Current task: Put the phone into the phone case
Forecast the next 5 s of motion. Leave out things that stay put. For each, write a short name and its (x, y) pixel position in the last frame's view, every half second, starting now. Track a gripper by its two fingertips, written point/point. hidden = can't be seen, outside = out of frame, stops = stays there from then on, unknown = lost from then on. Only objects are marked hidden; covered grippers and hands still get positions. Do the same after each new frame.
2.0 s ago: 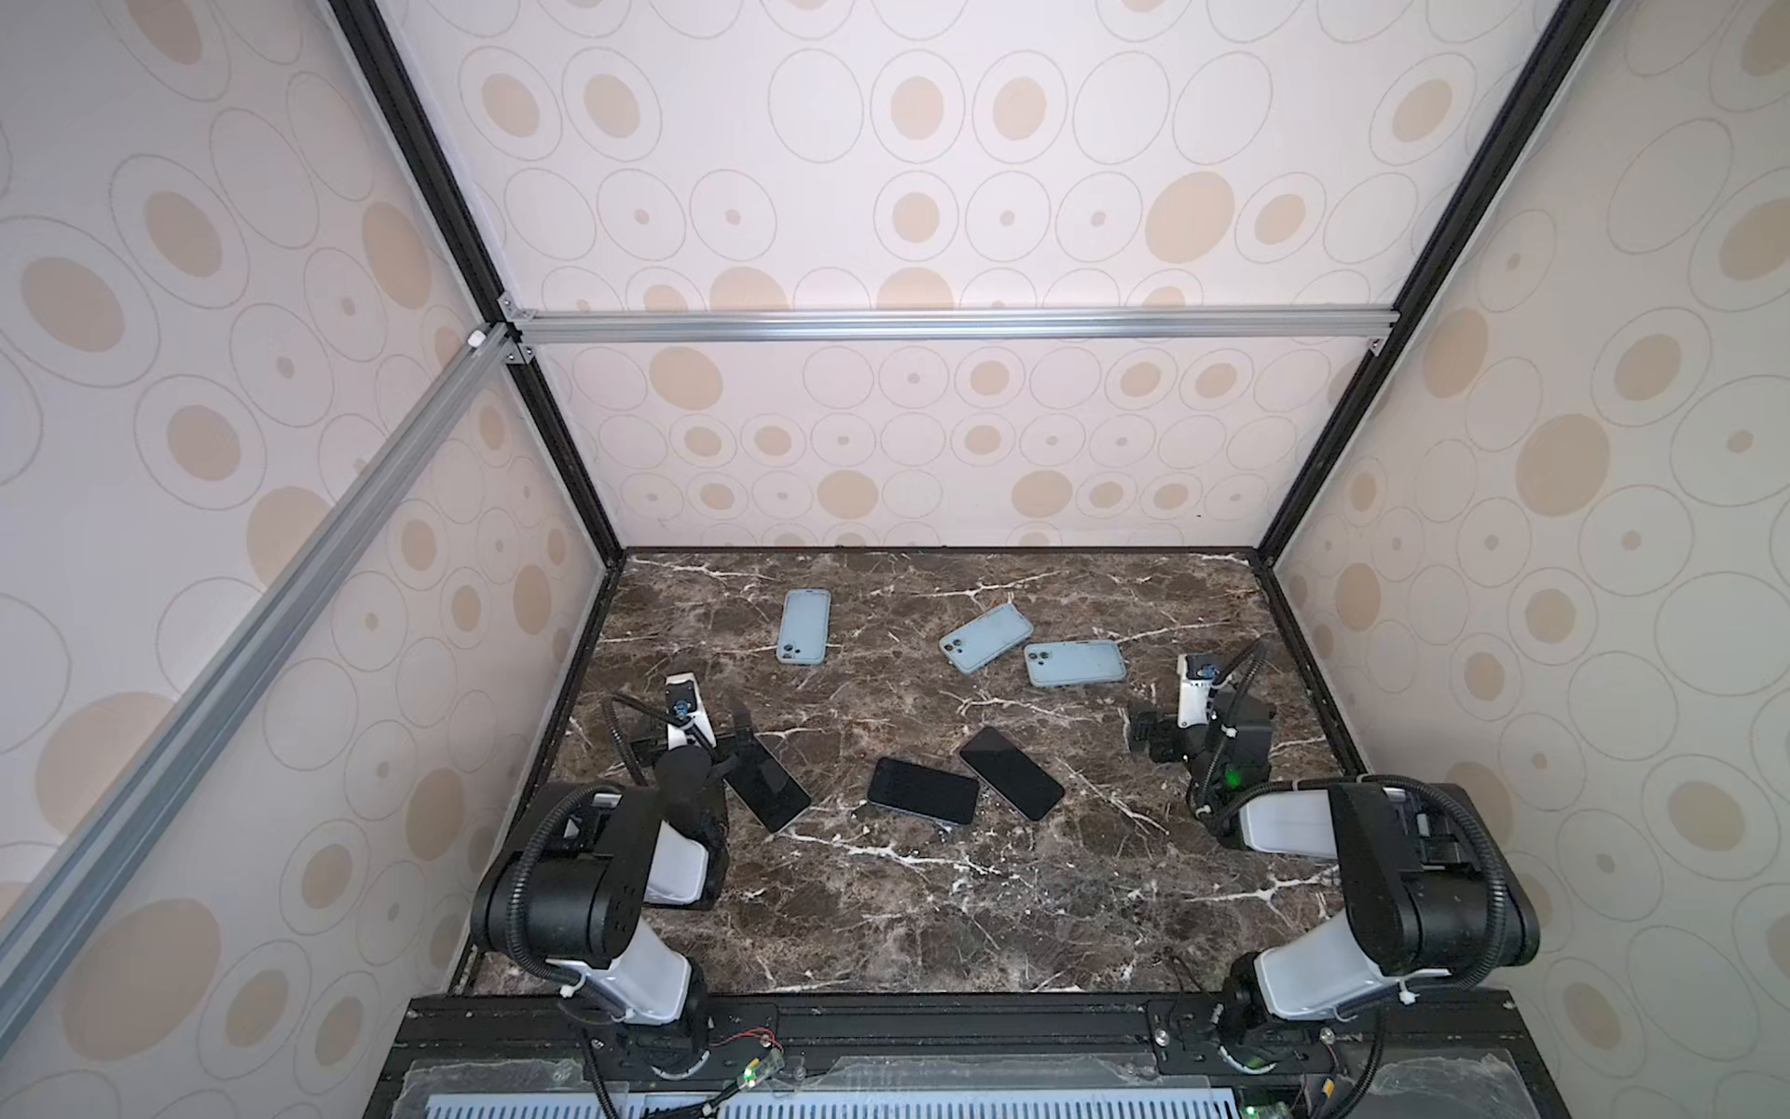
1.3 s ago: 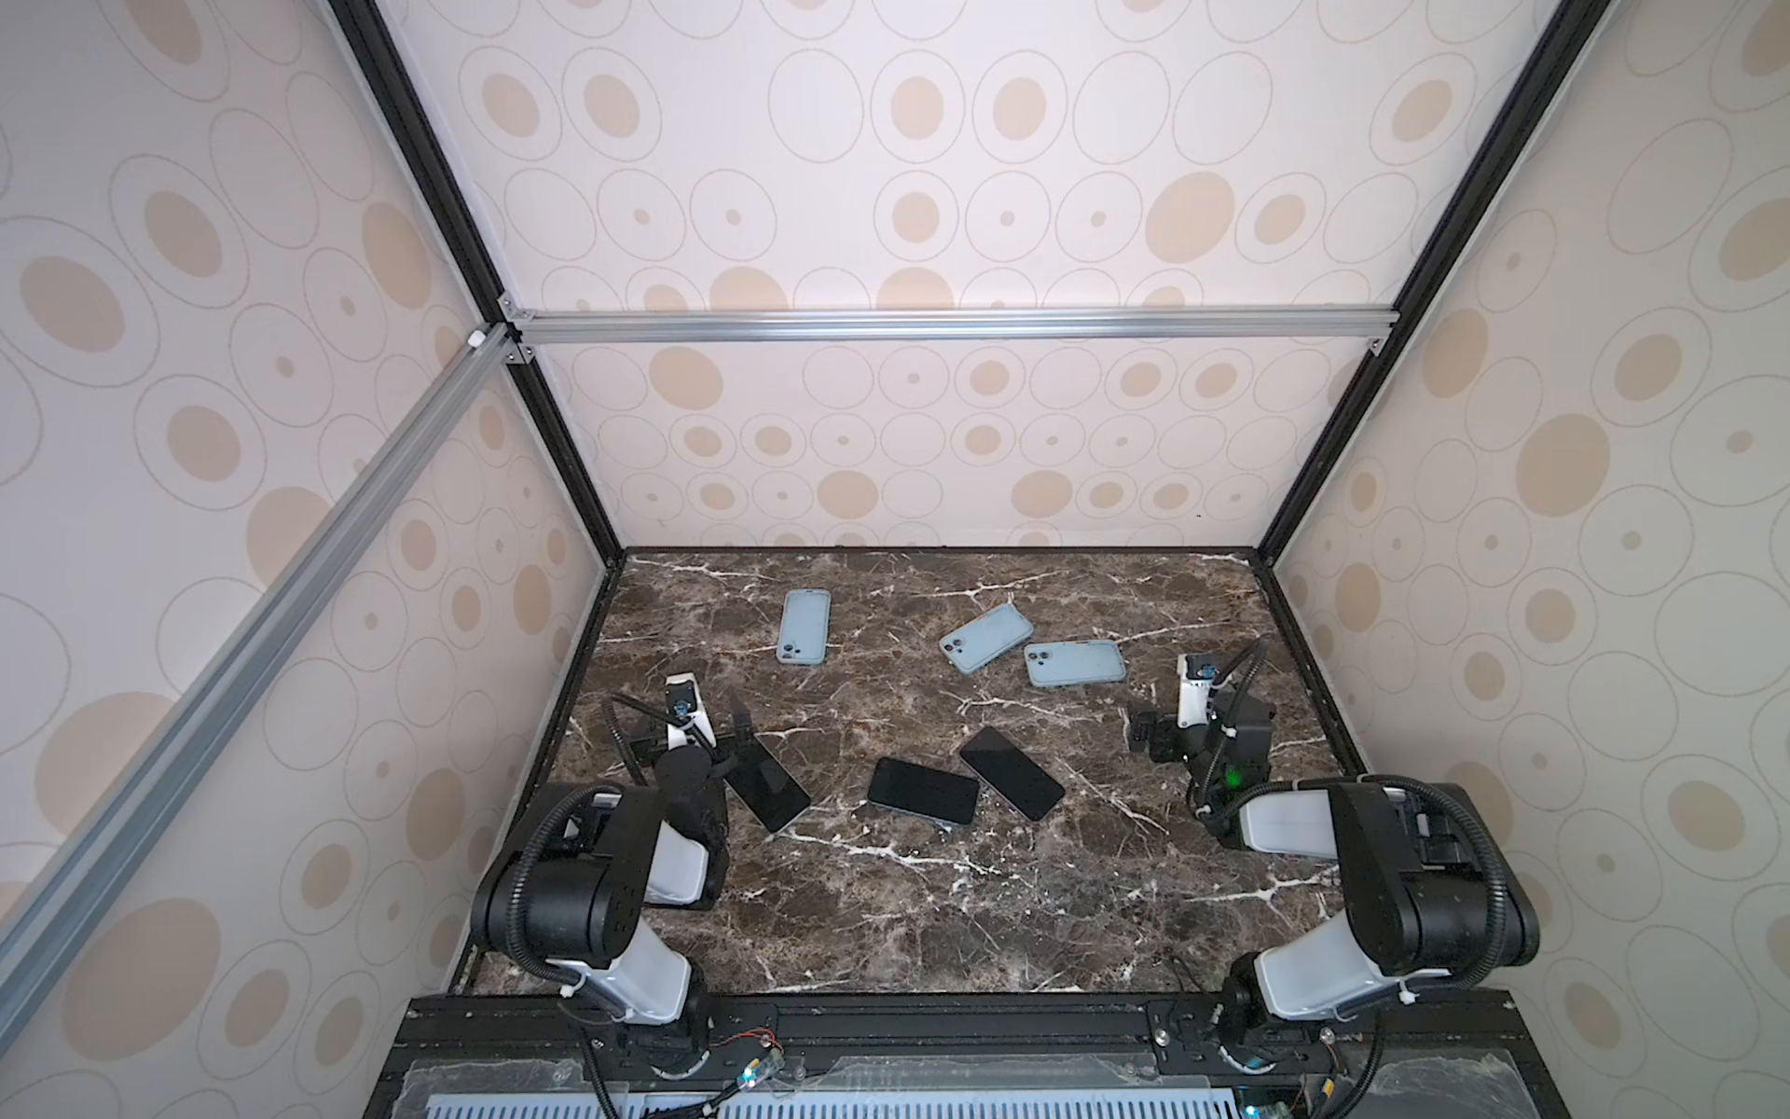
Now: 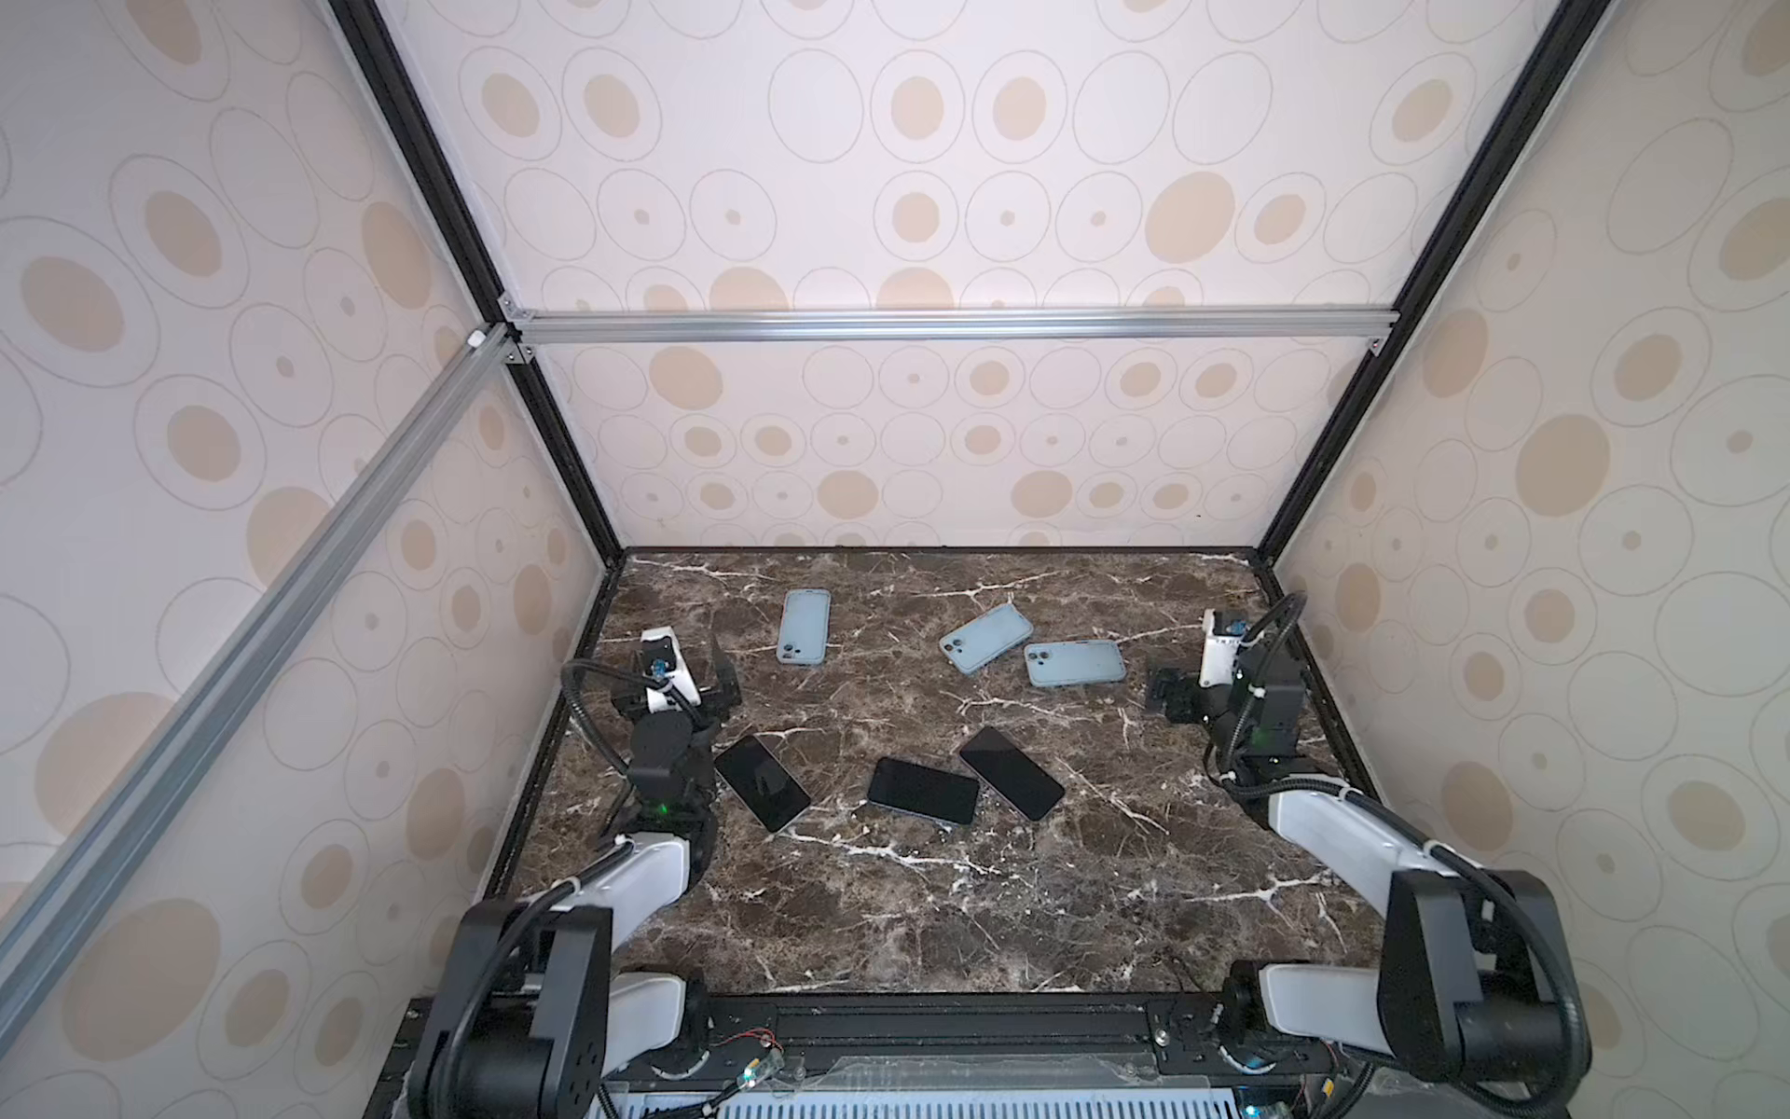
robot's left gripper: (637, 650)/(710, 636) (754, 585)/(819, 615) (848, 663)/(886, 723) (863, 694)/(893, 764) stops
robot's right gripper: (1152, 657)/(1217, 658) (1054, 689)/(1108, 649) (1035, 785)/(1059, 719) (1028, 781)/(1056, 722) (1000, 738)/(1046, 701) (985, 768)/(1033, 735) (982, 775)/(1030, 741) (982, 797)/(1028, 760) stops

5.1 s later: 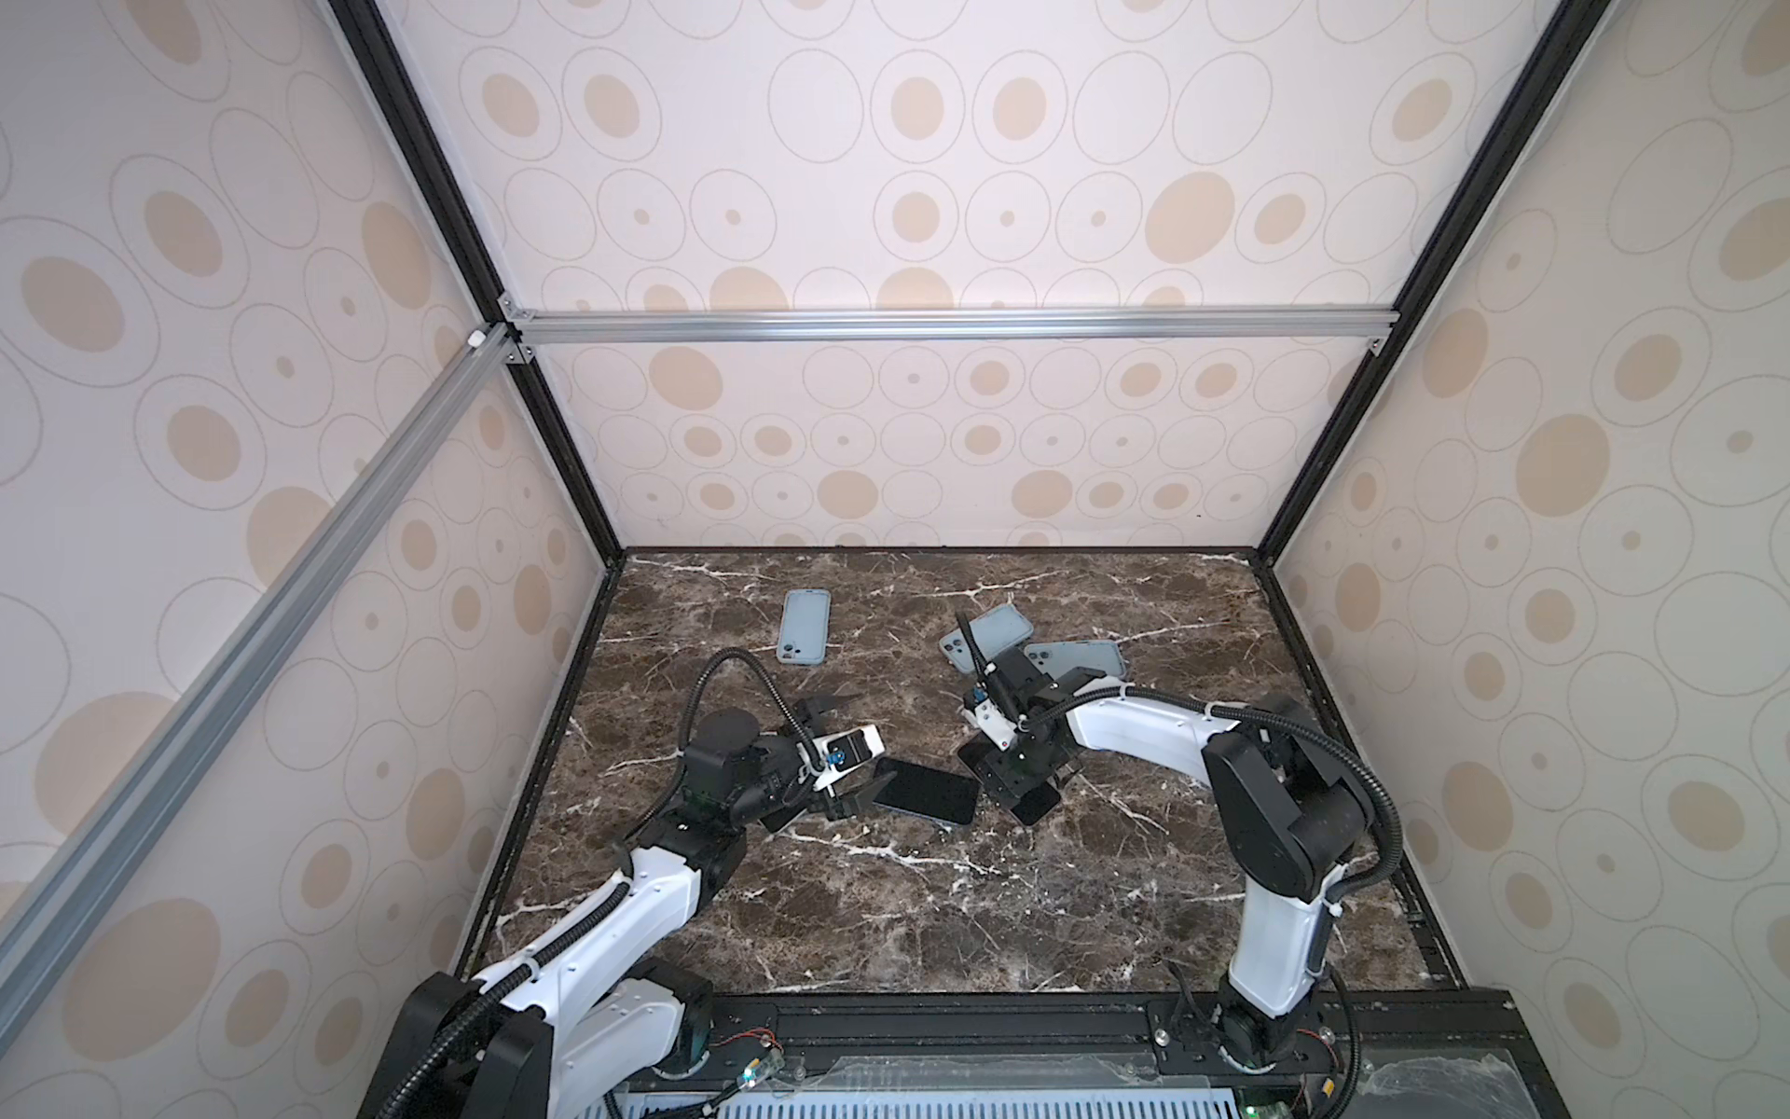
black phone with pink edge: (1010, 778) (1025, 783) (1026, 761) (1018, 724) (1012, 714) (1010, 710) (1009, 679) (997, 599) (985, 545) stops
robot's left gripper: (866, 700)/(894, 772) (861, 685)/(898, 750) (888, 609)/(933, 646) (943, 629)/(980, 639) (969, 659)/(994, 663) (983, 676)/(987, 676) (984, 664)/(988, 665) (957, 560)/(961, 562) (936, 543)/(939, 546) stops
robot's right gripper: (989, 791)/(1024, 763) (1004, 797)/(1039, 769) (1007, 775)/(1043, 745) (997, 733)/(1030, 694) (992, 729)/(1023, 687) (989, 725)/(1020, 682) (974, 699)/(1021, 638) (1035, 575)/(1098, 531) (1103, 509)/(1120, 487) (1065, 563)/(1055, 526) (1050, 577)/(1043, 554)

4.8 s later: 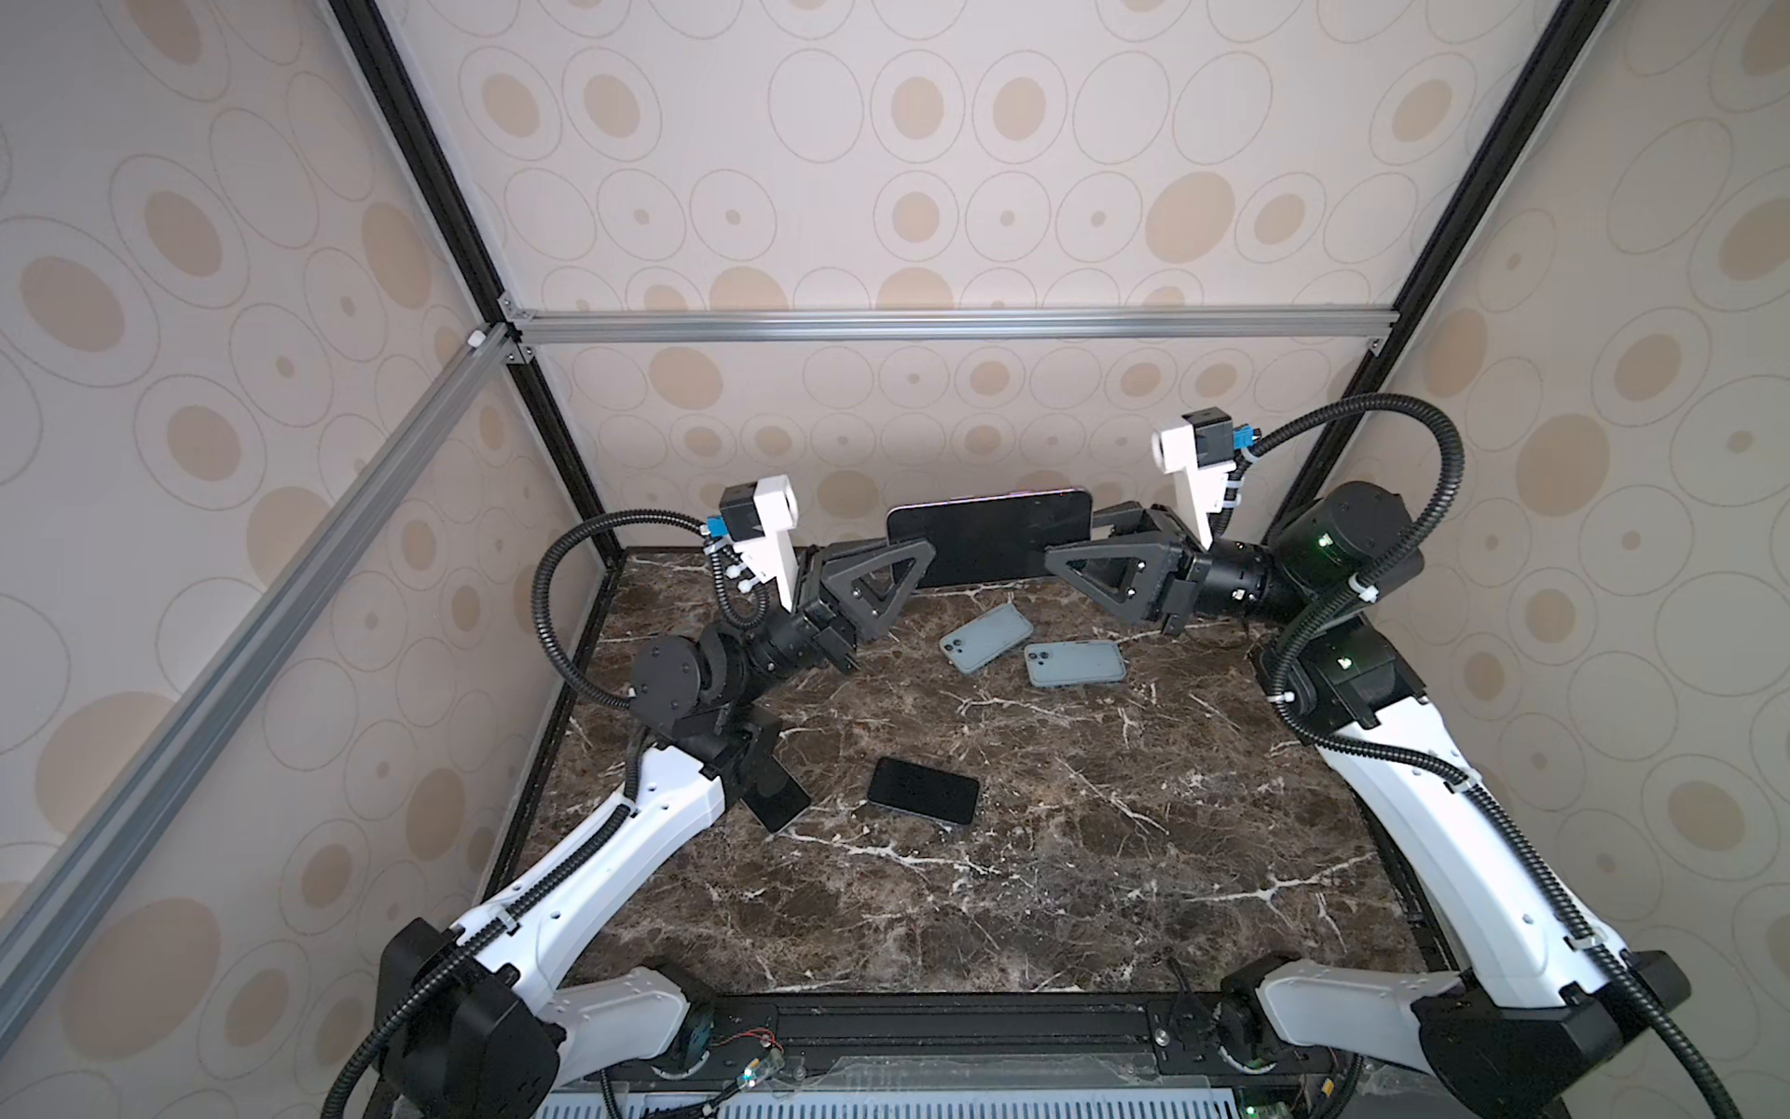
black phone with pink edge: (990, 540) (996, 551) (998, 554) (1038, 546) (1156, 569) (1226, 590) (1238, 602) (1232, 606) (1224, 603) stops
light blue phone case: (1074, 663) (1074, 663) (1074, 663) (1074, 663) (1074, 663) (1074, 663) (1074, 663) (1076, 663) (1077, 665) (1077, 679) (1068, 709)
robot's left gripper: (926, 538)/(927, 543) (931, 547)/(931, 552) (897, 527)/(907, 570) (809, 498)/(846, 507) (942, 553)/(976, 558) (1055, 597)/(1086, 607) (1075, 622)/(1097, 629) (1081, 647)/(1102, 654) (1083, 666)/(1103, 673) (1091, 688)/(1110, 697) (1083, 721)/(1089, 727)
robot's right gripper: (1053, 575)/(1045, 550) (1046, 571)/(1044, 564) (1049, 574)/(1048, 570) (1082, 561)/(1084, 557) (1203, 579)/(1207, 577) (1251, 611)/(1256, 609) (1264, 623)/(1269, 621) (1249, 630)/(1254, 629) (1240, 626)/(1245, 625) stops

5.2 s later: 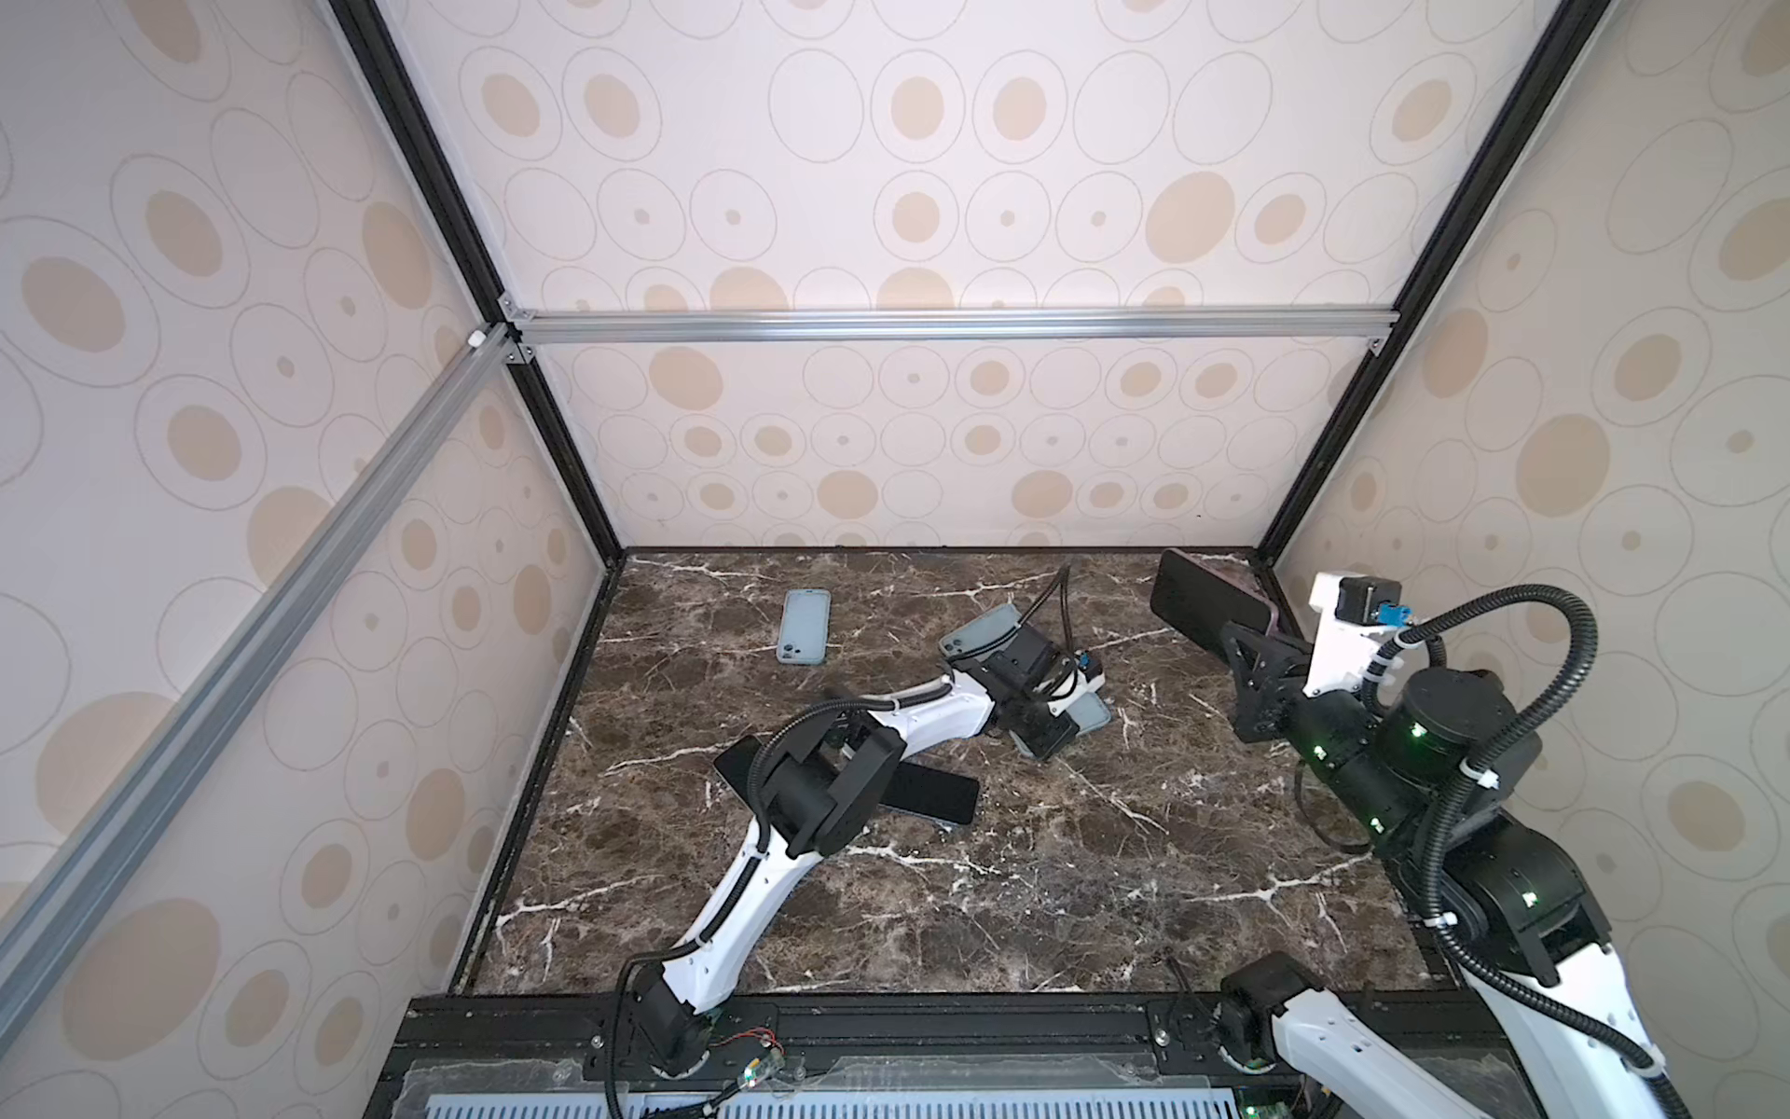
black phone with pink edge: (1211, 607) (1219, 610) (1180, 621) (1137, 666) (1087, 727) (1060, 737) (1053, 743) (1058, 750) (1064, 757) (1082, 763) (1082, 767)
light blue phone case: (1063, 725) (1050, 759) (1043, 761) (1041, 761) (1041, 761) (1041, 761) (1041, 763) (1048, 769) (1056, 774) stops
robot's left gripper: (1072, 739)/(1073, 741) (1051, 781)/(1051, 783) (1043, 751)/(1053, 773) (942, 679)/(961, 685) (937, 699)/(958, 702) (963, 736)/(983, 741) (972, 747)/(989, 750) (983, 759)/(994, 761) (990, 761)/(1005, 763) (1004, 770)/(1019, 774) (1015, 777)/(1023, 779)
robot's right gripper: (1231, 628)/(1236, 627) (1236, 628)/(1241, 628) (1202, 630)/(1206, 630) (1154, 669)/(1157, 670) (1097, 723)/(1100, 724) (1065, 732)/(1068, 732) (1065, 737)/(1068, 738) (1060, 742)/(1062, 743) (1076, 751)/(1078, 752) (1105, 760)/(1108, 761) (1099, 765)/(1102, 767)

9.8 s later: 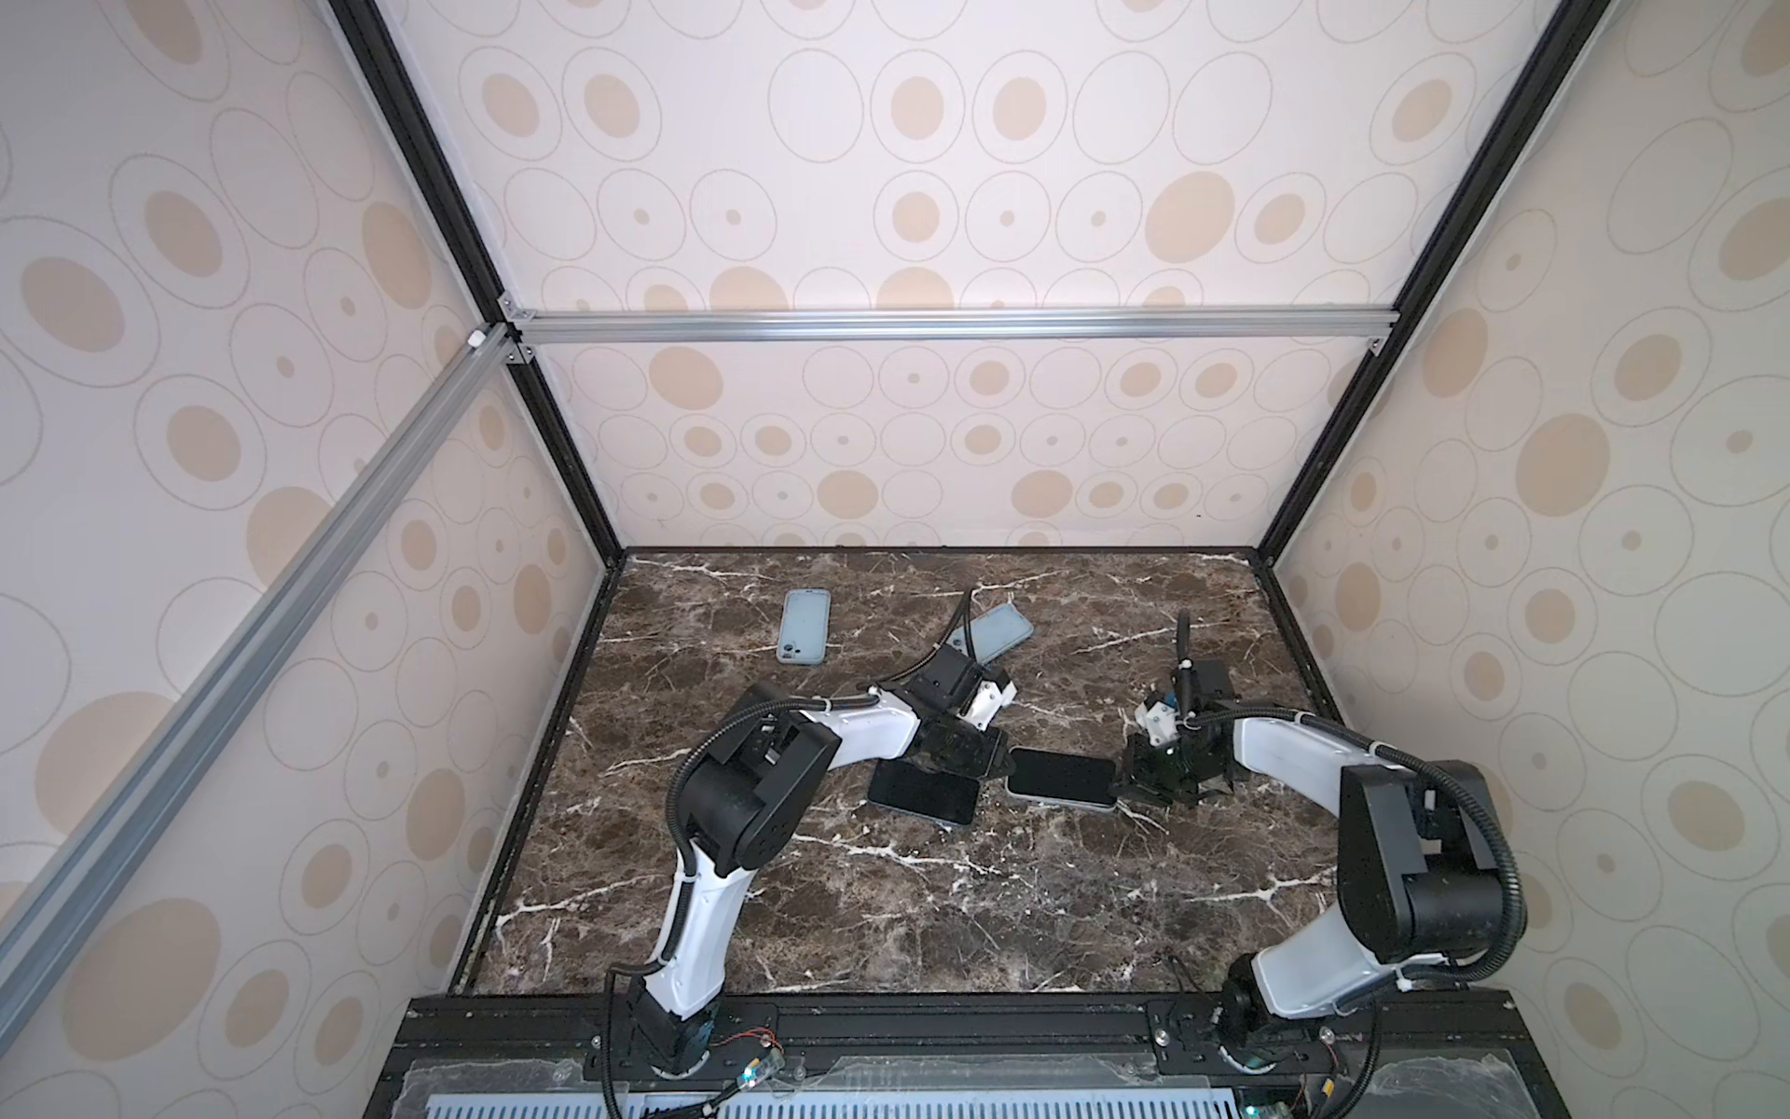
robot's right gripper: (1108, 786)/(1113, 788) (1105, 790)/(1120, 796) (1106, 795)/(1121, 801) (1103, 802)/(1117, 809) (1097, 803)/(1110, 808) (1101, 804)/(1112, 808) (1108, 794)/(1116, 798) (1108, 794)/(1112, 795) (1109, 798)/(1111, 799) (1107, 793)/(1110, 794) (1111, 714)/(1123, 718)

